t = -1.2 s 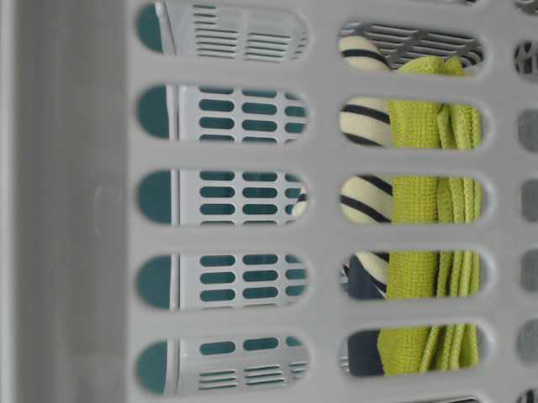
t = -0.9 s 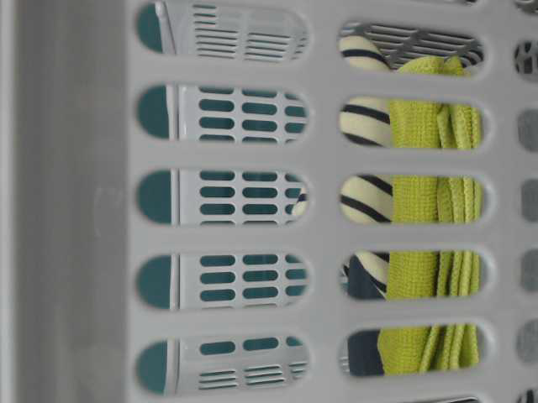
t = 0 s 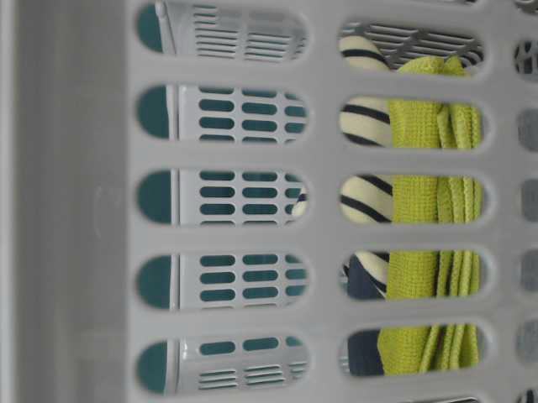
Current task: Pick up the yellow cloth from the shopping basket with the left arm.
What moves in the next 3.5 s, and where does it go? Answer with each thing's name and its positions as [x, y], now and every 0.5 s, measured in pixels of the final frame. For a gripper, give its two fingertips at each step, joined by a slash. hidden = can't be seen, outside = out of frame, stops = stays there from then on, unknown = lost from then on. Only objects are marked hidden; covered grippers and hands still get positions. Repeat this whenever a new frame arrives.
yellow knitted cloth: [432, 217] [432, 217] [432, 217] [425, 216] [418, 216] hidden hidden hidden
black robot gripper: outside [266, 207]/[252, 204] [466, 232]/[427, 225] [462, 222]/[437, 218] [457, 212]/[445, 210] outside outside outside

